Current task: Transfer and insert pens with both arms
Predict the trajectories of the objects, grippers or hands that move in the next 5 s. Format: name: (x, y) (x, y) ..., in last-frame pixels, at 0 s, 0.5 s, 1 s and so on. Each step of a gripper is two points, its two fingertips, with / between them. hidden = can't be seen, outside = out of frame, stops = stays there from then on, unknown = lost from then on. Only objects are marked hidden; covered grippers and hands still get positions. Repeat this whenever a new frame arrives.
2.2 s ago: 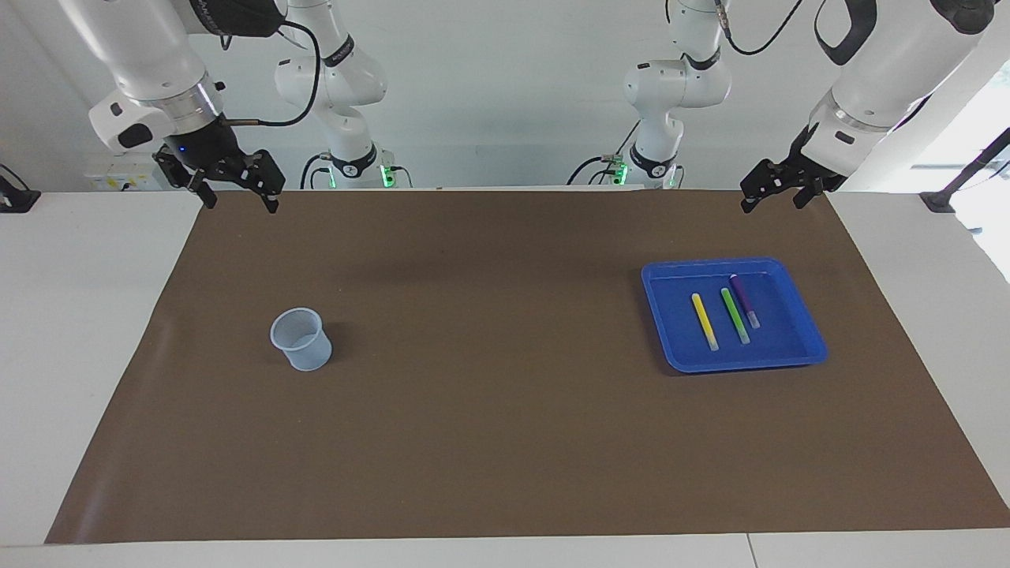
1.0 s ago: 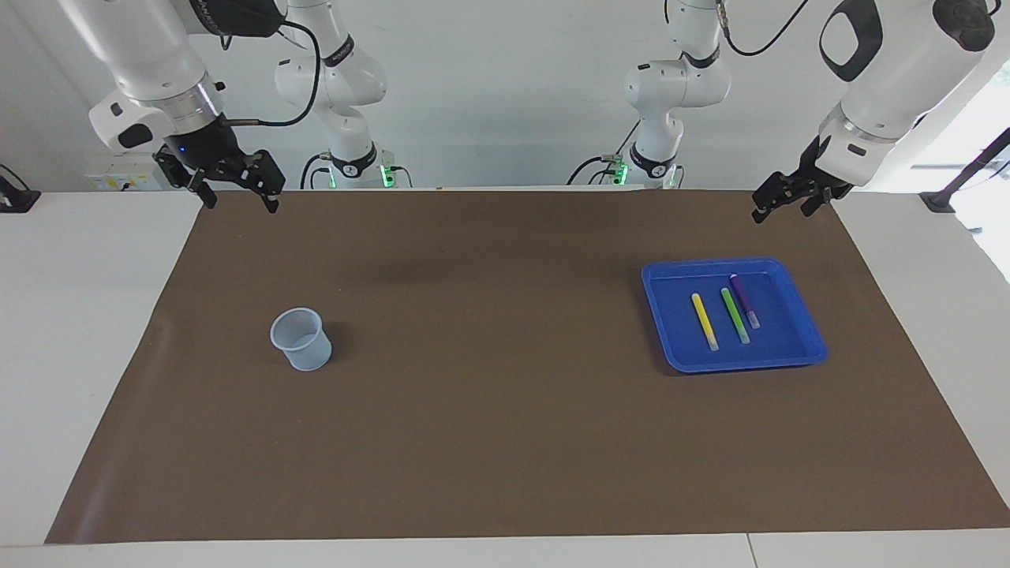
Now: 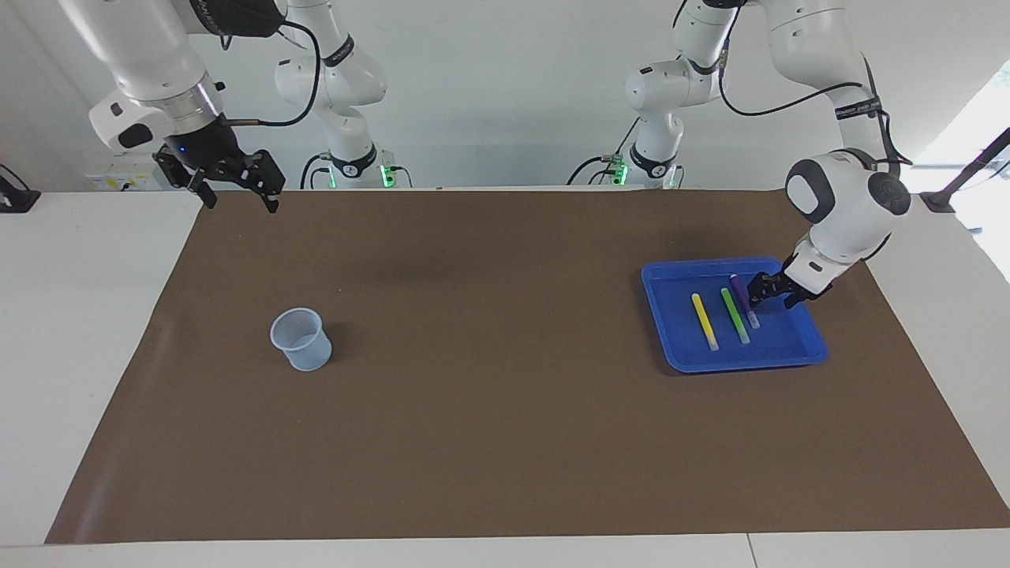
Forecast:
purple pen: (745, 301) (745, 301) (745, 301) (746, 301) (750, 301) (753, 299) (757, 292) (738, 279) (705, 262) (642, 222) (589, 197)
robot's left gripper: (754, 308)/(786, 308) (752, 311)/(780, 312) (749, 312)/(775, 313) (746, 311)/(767, 311) (751, 311)/(758, 311) (753, 311)/(760, 311) (768, 302)/(775, 301) (744, 293)/(748, 289) (708, 265)/(707, 259) (649, 230)/(647, 222) (590, 207)/(588, 200)
robot's right gripper: (214, 203)/(272, 208) (214, 203)/(272, 208) (214, 203)/(272, 208) (214, 203)/(272, 208) (214, 203)/(272, 208) (214, 203)/(272, 208) (214, 203)/(272, 208) (215, 203)/(272, 207) (250, 205)/(306, 204) (358, 202)/(410, 187) (474, 179)/(524, 159)

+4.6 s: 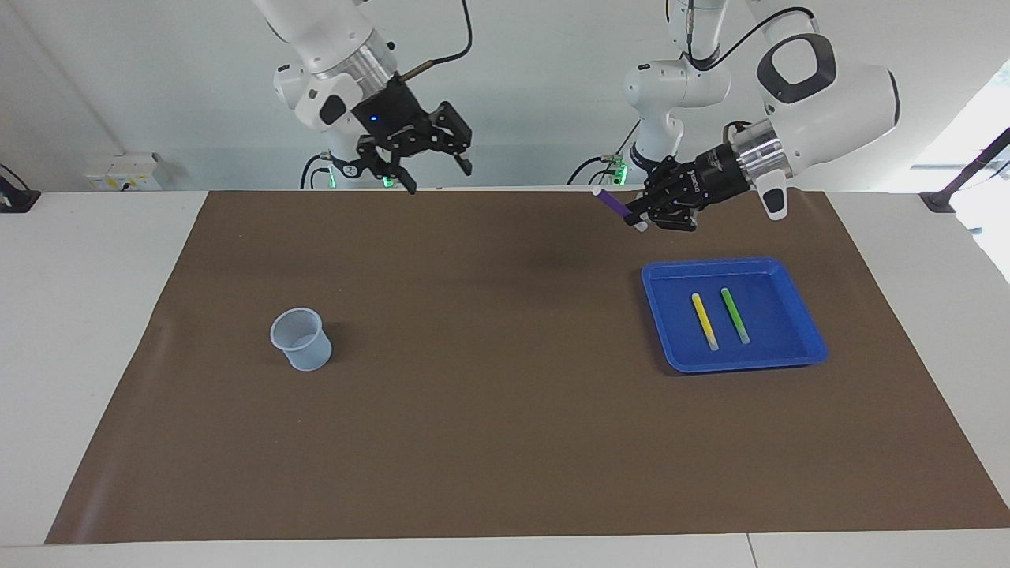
purple pen: (620, 210) (582, 195) (563, 193) (563, 194) (562, 196) (551, 203) (496, 232) (409, 268) (318, 297) (284, 318) (285, 328)
robot's left gripper: (630, 222)/(629, 214) (583, 207)/(581, 199) (570, 204)/(568, 197) (571, 206)/(569, 199) (569, 206)/(567, 198) (577, 213)/(570, 193) (593, 220)/(575, 178) (614, 229)/(596, 189) (634, 237)/(622, 200) (683, 241)/(682, 208) (733, 250)/(748, 228)
robot's right gripper: (398, 193)/(449, 176) (487, 180)/(537, 161) (522, 191)/(571, 173) (524, 193)/(569, 175) (547, 188)/(557, 184) (543, 192)/(552, 188) (483, 226)/(493, 224) (374, 270)/(384, 268) (285, 292)/(295, 290) (272, 310)/(282, 308) (274, 326)/(284, 324)

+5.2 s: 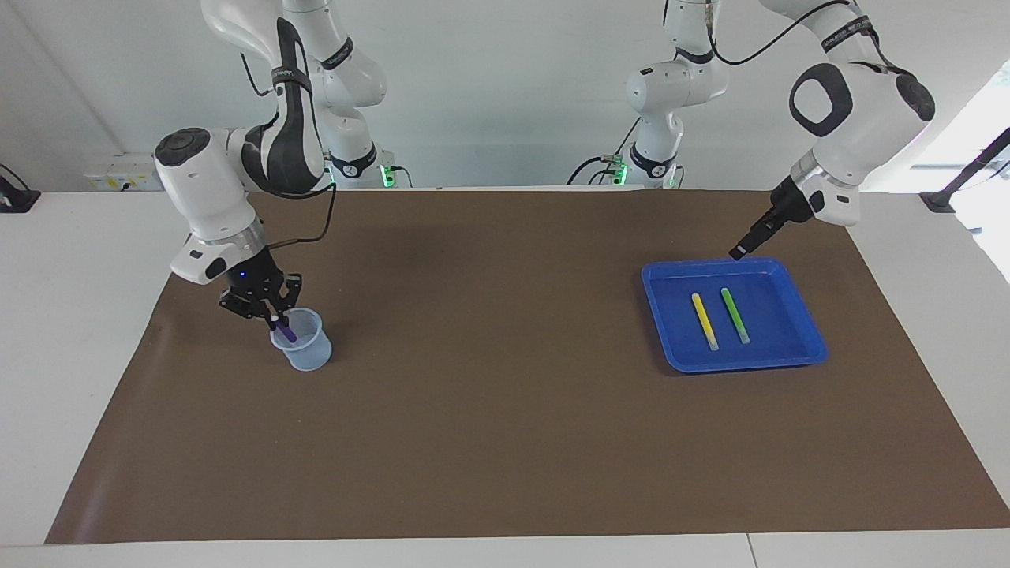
purple pen: (286, 331) (302, 344) stops
green pen: (735, 316) (735, 316) (735, 316) (735, 316) (735, 316) (736, 316) (737, 316) (743, 305) (737, 269) (690, 230) (629, 209)
robot's left gripper: (737, 263)/(760, 245) (734, 298)/(770, 290) (723, 315)/(755, 312) (721, 315)/(747, 314) (727, 316)/(743, 315) (728, 320)/(745, 319) (735, 320)/(741, 319) (745, 308)/(752, 308) (737, 268)/(742, 264) (684, 230)/(684, 224) (616, 211)/(614, 204)
robot's right gripper: (275, 327)/(286, 324) (242, 327)/(294, 316) (225, 297)/(280, 291) (232, 267)/(289, 265) (232, 245)/(292, 242) (224, 220)/(285, 217) (219, 216)/(279, 214) (224, 210)/(284, 208) (232, 209)/(293, 206) (314, 205)/(367, 195) (446, 190)/(493, 177)

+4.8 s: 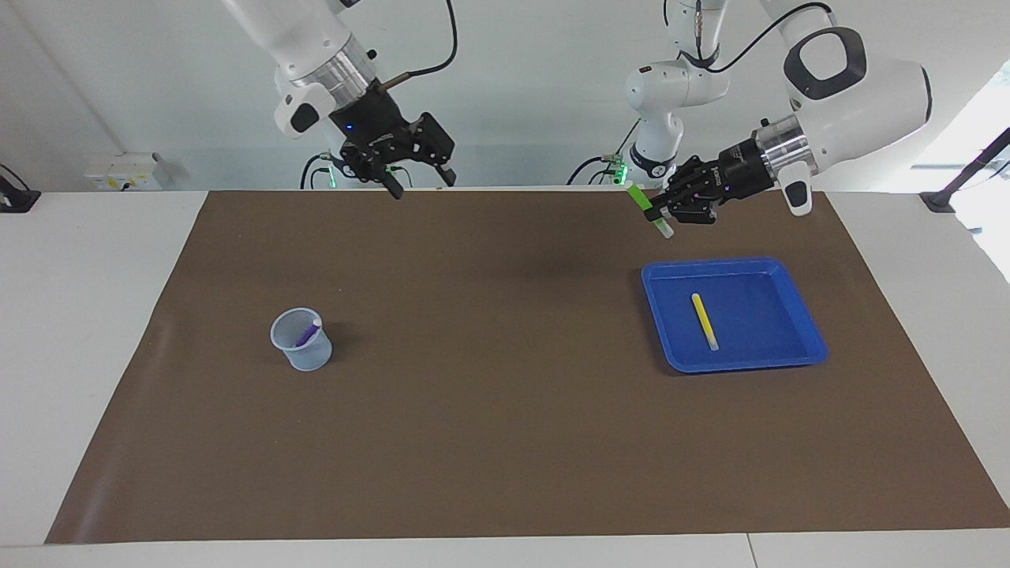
green pen: (650, 210) (605, 208) (569, 207) (568, 207) (568, 207) (568, 208) (563, 213) (503, 246) (388, 282) (302, 304) (278, 319)
robot's left gripper: (649, 216)/(649, 210) (583, 211)/(581, 203) (568, 214)/(565, 206) (569, 214)/(566, 207) (569, 214)/(566, 207) (569, 216)/(566, 208) (573, 220)/(565, 202) (600, 233)/(579, 191) (658, 249)/(639, 211) (704, 251)/(696, 217) (737, 259)/(748, 235)
robot's right gripper: (388, 196)/(437, 185) (494, 189)/(540, 177) (523, 200)/(572, 190) (525, 200)/(575, 189) (534, 203)/(573, 194) (554, 201)/(565, 199) (550, 205)/(560, 203) (493, 242)/(504, 241) (378, 277)/(389, 276) (270, 292)/(282, 291) (268, 311)/(278, 310)

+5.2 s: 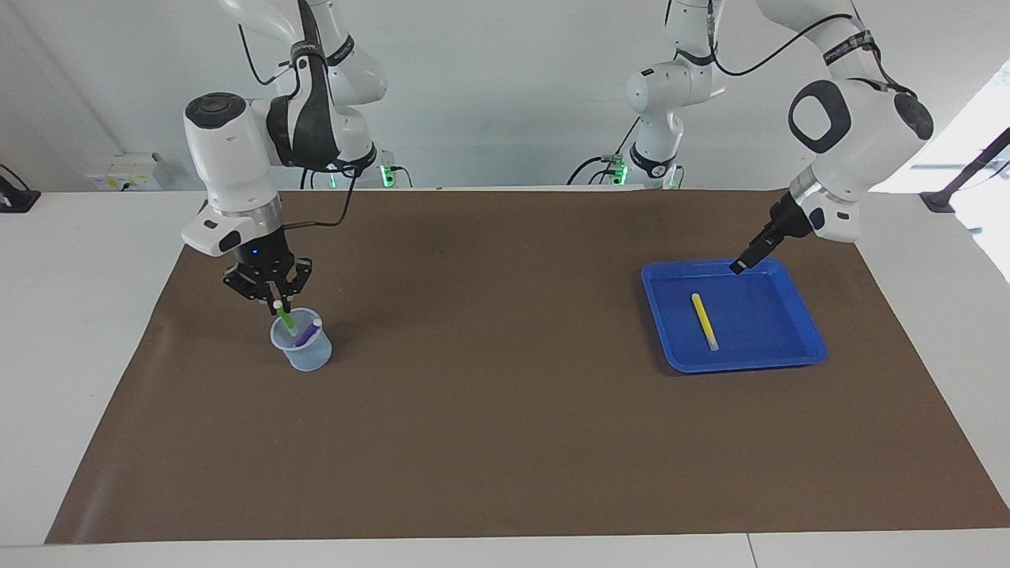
green pen: (287, 320) (305, 326) stops
yellow pen: (705, 322) (705, 322) (705, 322) (705, 322) (705, 322) (707, 322) (707, 322) (710, 295) (707, 258) (638, 218) (581, 207)
robot's left gripper: (736, 280)/(759, 261) (710, 314)/(743, 303) (697, 324)/(730, 318) (692, 326)/(720, 322) (694, 327)/(715, 324) (704, 326)/(711, 325) (709, 324)/(715, 322) (725, 304)/(731, 302) (708, 263)/(711, 259) (640, 225)/(639, 218) (571, 215)/(569, 208)
robot's right gripper: (278, 312)/(288, 310) (283, 312)/(301, 310) (253, 306)/(307, 300) (227, 267)/(285, 266) (209, 235)/(270, 237) (205, 229)/(263, 231) (204, 227)/(261, 229) (207, 227)/(265, 229) (218, 227)/(276, 228) (289, 227)/(343, 223) (411, 209)/(460, 195)

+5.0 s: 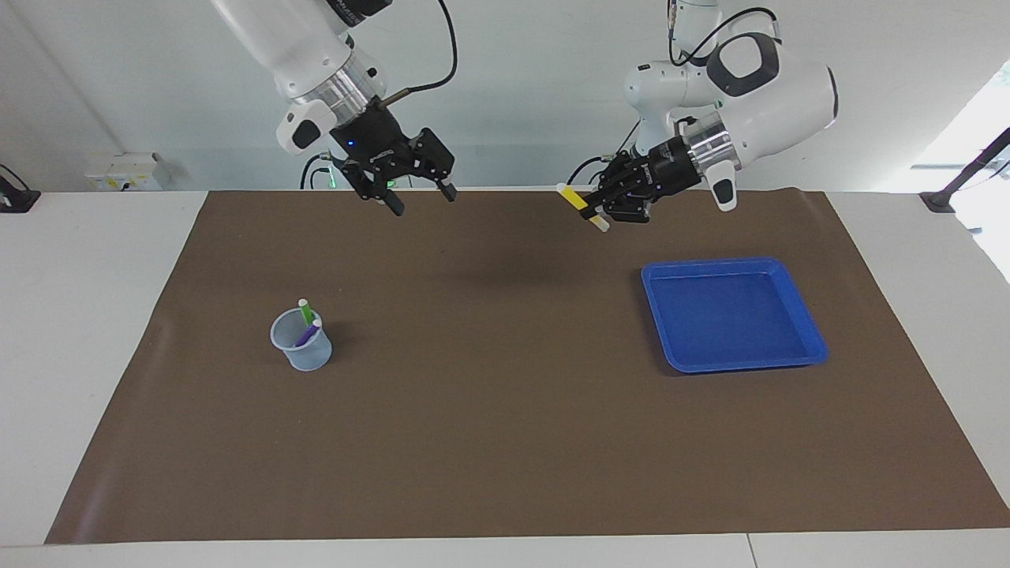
yellow pen: (582, 207) (555, 205) (549, 205) (549, 207) (549, 208) (548, 208) (508, 236) (399, 285) (306, 309) (287, 322) (300, 333)
robot's left gripper: (575, 215)/(574, 208) (549, 212)/(546, 205) (550, 213)/(547, 205) (551, 214)/(548, 206) (551, 215)/(547, 208) (553, 218)/(546, 204) (572, 228)/(551, 187) (626, 245)/(607, 206) (682, 258)/(672, 224) (726, 240)/(746, 217) (751, 205)/(796, 197)
robot's right gripper: (406, 211)/(454, 197) (494, 192)/(543, 175) (502, 196)/(551, 179) (509, 201)/(551, 185) (532, 197)/(542, 194) (532, 198)/(542, 194) (514, 215)/(524, 212) (397, 274)/(407, 272) (288, 298)/(299, 296) (270, 306)/(280, 304) (261, 309)/(293, 303)

